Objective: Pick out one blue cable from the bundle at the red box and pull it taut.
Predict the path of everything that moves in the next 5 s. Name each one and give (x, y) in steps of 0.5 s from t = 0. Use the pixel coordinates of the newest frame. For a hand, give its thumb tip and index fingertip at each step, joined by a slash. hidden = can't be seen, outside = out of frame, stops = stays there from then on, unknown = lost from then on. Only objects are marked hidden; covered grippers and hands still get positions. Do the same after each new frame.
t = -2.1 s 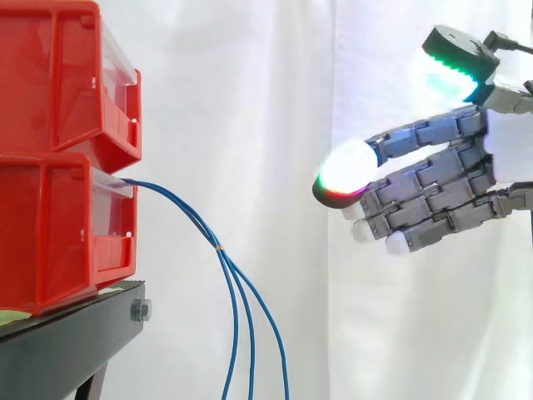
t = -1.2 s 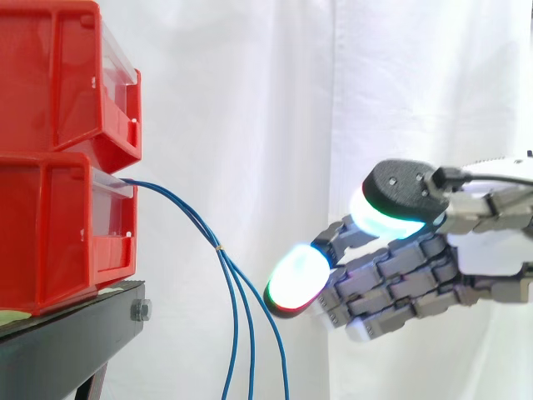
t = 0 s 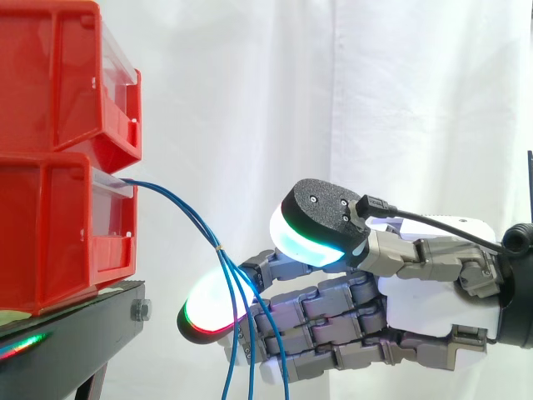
five-fingered robot hand: (279, 231)/(202, 316) (271, 288)/(195, 369) (254, 238)/(177, 332) (259, 237)/(183, 332) (265, 236)/(190, 332) (269, 235)/(196, 330) (268, 230)/(201, 322) (267, 225)/(207, 313) (263, 212)/(203, 299) (261, 209)/(203, 294) (258, 200)/(196, 284)

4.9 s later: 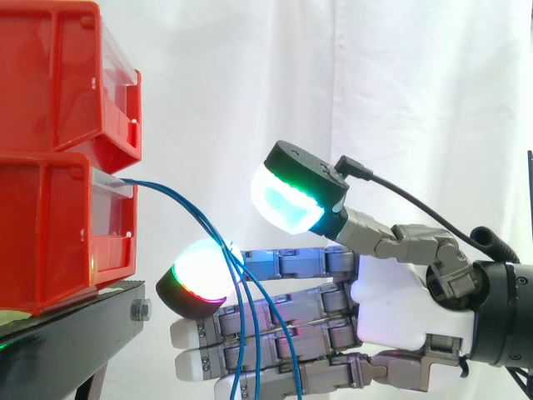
blue cable: (229, 262) (224, 263) (225, 263) (230, 263) (241, 261) (246, 260) (249, 255) (252, 248) (257, 238) (274, 213) (275, 214)
blue cable: (233, 260) (228, 264) (229, 264) (234, 262) (244, 261) (249, 259) (252, 255) (255, 249) (261, 239) (277, 215) (278, 216)
blue cable: (240, 264) (232, 269) (233, 269) (238, 269) (247, 266) (252, 265) (257, 261) (262, 255) (269, 244) (287, 221) (288, 221)
five-fingered robot hand: (260, 193)/(198, 278) (252, 227)/(188, 307) (251, 224)/(187, 299) (253, 220)/(193, 290) (251, 233)/(209, 283) (250, 237)/(216, 280) (251, 226)/(219, 273) (249, 220)/(219, 261) (248, 210)/(222, 247) (257, 182)/(236, 221) (259, 182)/(242, 223)

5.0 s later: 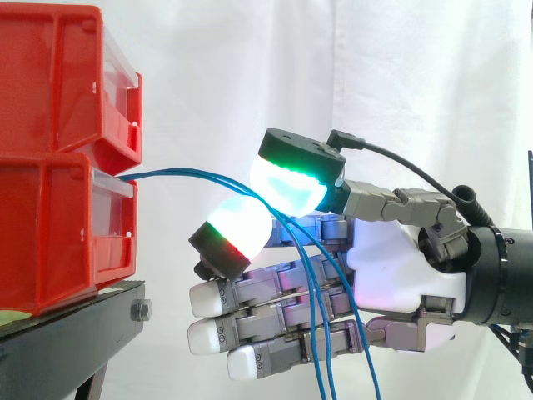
blue cable: (275, 214) (278, 211) (278, 211) (281, 210) (283, 212) (284, 213) (277, 213) (272, 211) (277, 209) (280, 206) (262, 210)
blue cable: (278, 216) (281, 212) (281, 212) (284, 212) (286, 213) (287, 216) (285, 218) (285, 218) (289, 211) (292, 206) (294, 203)
blue cable: (288, 221) (294, 217) (294, 217) (296, 217) (297, 217) (297, 218) (295, 219) (296, 220) (301, 214) (306, 206) (307, 202)
five-fingered robot hand: (259, 182)/(242, 223) (267, 169)/(250, 223) (266, 177)/(251, 224) (268, 169)/(254, 223) (261, 174)/(254, 223) (265, 177)/(255, 225) (276, 190)/(257, 228) (281, 200)/(259, 227) (277, 179)/(261, 221) (273, 169)/(261, 214) (284, 184)/(261, 209)

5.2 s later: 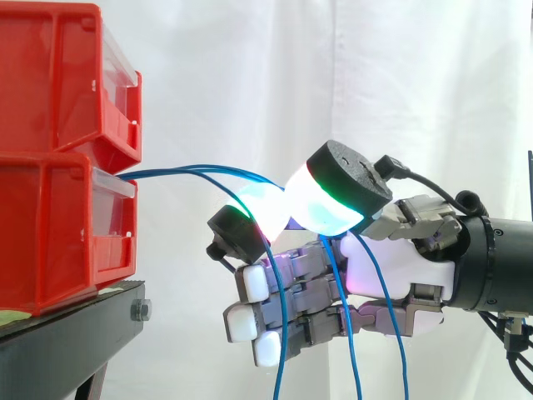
blue cable: (249, 214) (224, 227) (218, 238) (214, 243) stops
blue cable: (294, 202) (285, 202) (286, 200) (286, 201) (283, 204) (278, 208) (275, 210) stops
blue cable: (307, 202) (304, 202) (301, 202) (301, 202) (297, 206) (291, 209) (287, 213) (285, 215) (284, 216) (289, 214) (290, 215)
five-fingered robot hand: (292, 194)/(261, 208) (265, 142)/(252, 208) (261, 155)/(256, 208) (265, 155)/(254, 210) (262, 161)/(249, 212) (257, 168)/(244, 215) (257, 174)/(241, 217) (260, 177)/(239, 217) (262, 177)/(239, 217) (256, 169)/(240, 217) (259, 172)/(240, 218)

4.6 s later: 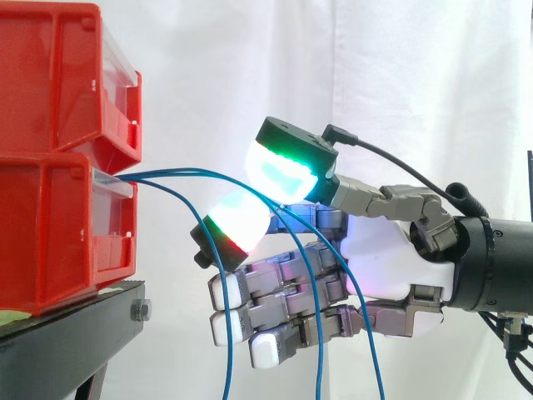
five-fingered robot hand: (255, 168)/(240, 217) (260, 173)/(240, 218) (256, 181)/(236, 220) (254, 180)/(236, 220) (257, 178)/(236, 220) (269, 168)/(238, 219) (266, 169)/(240, 220) (262, 170)/(242, 220) (261, 169)/(243, 221) (259, 176)/(244, 224) (260, 178)/(244, 226)

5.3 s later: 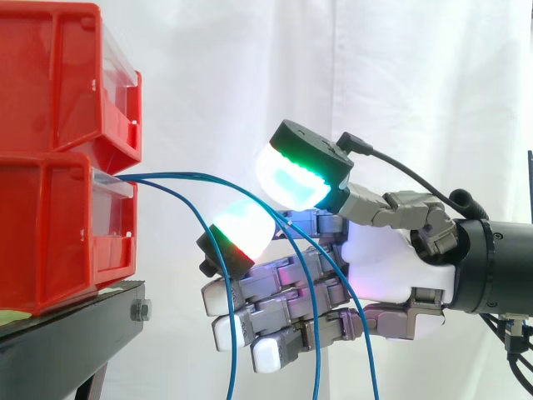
blue cable: (272, 215) (269, 215) (270, 215) (269, 217) (268, 217) (266, 218) (261, 219) (260, 219) (260, 219) (261, 219) (254, 220)
blue cable: (286, 222) (284, 223) (282, 224) (283, 226) (283, 225) (281, 228) (279, 229) (280, 230) (278, 230) (274, 231) (273, 229)
five-fingered robot hand: (264, 172)/(245, 226) (266, 178)/(243, 225) (265, 187)/(244, 226) (267, 189)/(245, 226) (260, 183)/(245, 226) (263, 191)/(245, 229) (263, 194)/(244, 231) (263, 179)/(242, 232) (269, 163)/(243, 232) (268, 203)/(246, 232) (262, 200)/(240, 231)

